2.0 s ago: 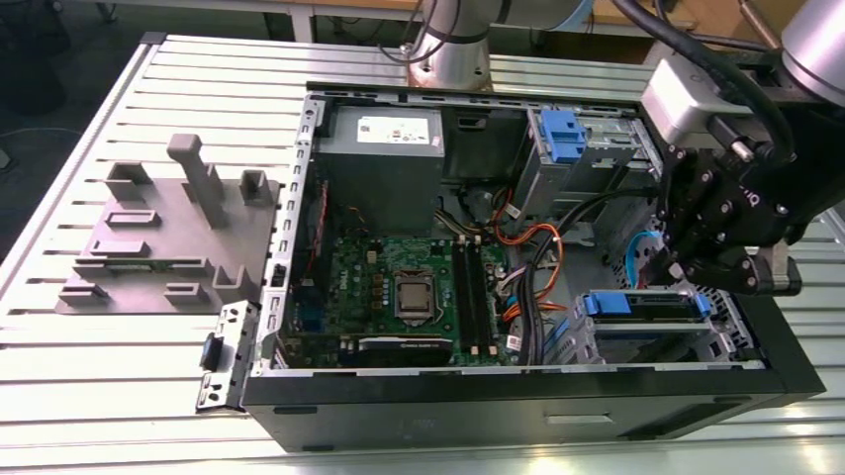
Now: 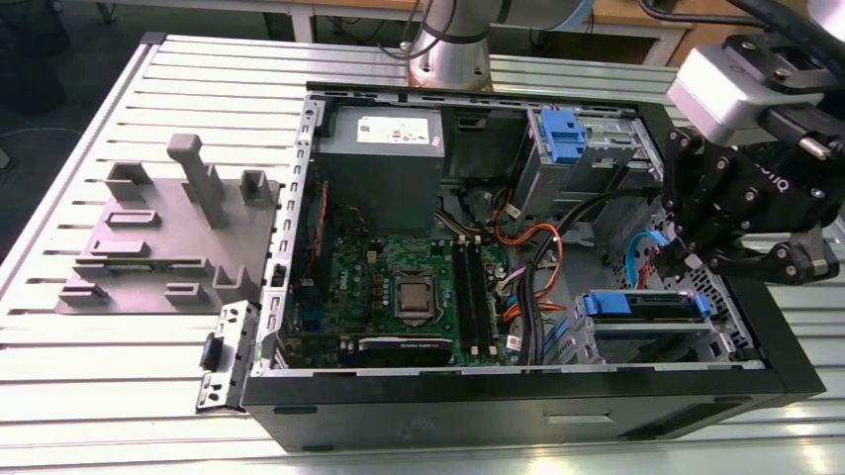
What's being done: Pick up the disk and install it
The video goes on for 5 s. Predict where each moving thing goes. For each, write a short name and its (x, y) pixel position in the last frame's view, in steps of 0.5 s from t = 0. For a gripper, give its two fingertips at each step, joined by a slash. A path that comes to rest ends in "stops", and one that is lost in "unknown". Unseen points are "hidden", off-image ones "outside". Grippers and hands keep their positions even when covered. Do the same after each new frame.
black SATA power connector with colored wires: (663, 267) (665, 266) (667, 266) (670, 265) (671, 265) (672, 265) (677, 265) (690, 264) (701, 262) stops
gripper: (668, 269)/(668, 269) (676, 270)/(676, 270) (677, 270)/(677, 271) (677, 270)/(677, 271) (678, 270)/(678, 271) (678, 270)/(678, 271) (681, 270)/(681, 271) (695, 268)/(695, 269) (707, 265)/(707, 266) (713, 261)/(713, 261) (716, 255)/(716, 256)

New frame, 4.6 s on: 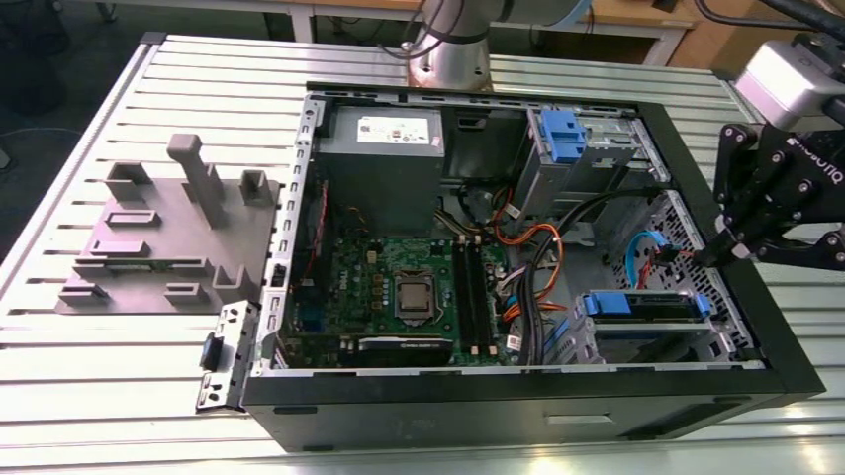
gripper: (714, 259)/(714, 260) (716, 254)/(716, 255) (716, 254)/(716, 255) (719, 254)/(720, 255) (719, 249)/(726, 258) (714, 243)/(728, 263) (706, 231)/(720, 249) (705, 233)/(718, 251) (703, 234)/(717, 252) (701, 238)/(714, 256) (698, 243)/(712, 260)

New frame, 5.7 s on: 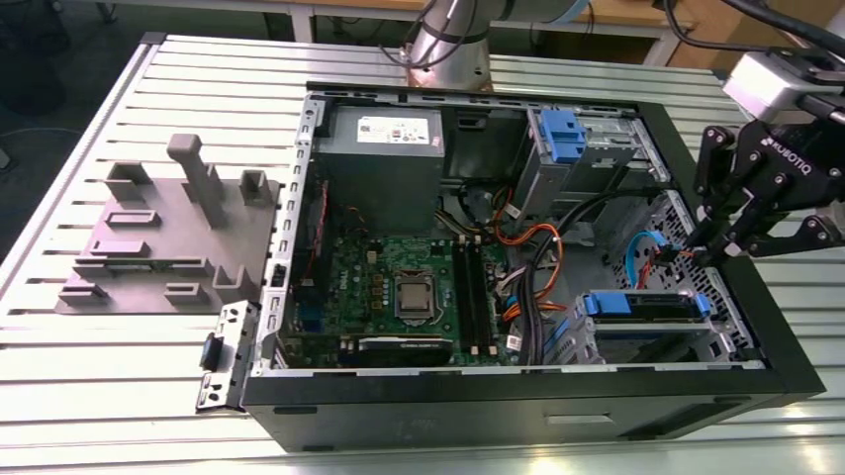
black SATA power connector with colored wires: (702, 257) (701, 257) (700, 257) (700, 257) (700, 257) (698, 260) (694, 264) (691, 269) (688, 272) (686, 275) (684, 278)
gripper: (695, 246)/(709, 263) (699, 253)/(706, 262) (701, 256)/(706, 261) (702, 256)/(707, 261) (700, 256)/(705, 261) (698, 256)/(703, 261) (697, 260)/(701, 266) (696, 265)/(700, 271) (693, 268)/(697, 274) (690, 270)/(695, 276) (690, 276)/(694, 282)

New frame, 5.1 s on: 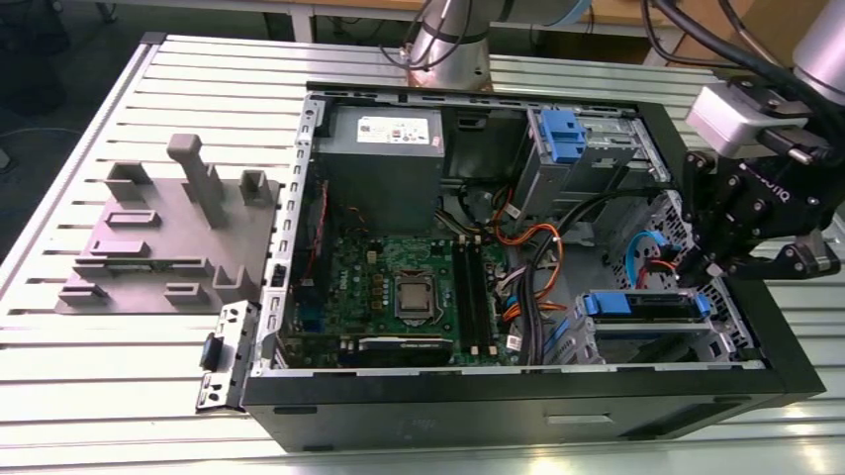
black SATA power connector with colored wires: (684, 278) (681, 282) (677, 285) (674, 288) stops
gripper: (688, 276)/(693, 282) (682, 277)/(687, 283) (680, 282)/(684, 288) (676, 285)/(681, 291) (674, 287)/(678, 293) stops

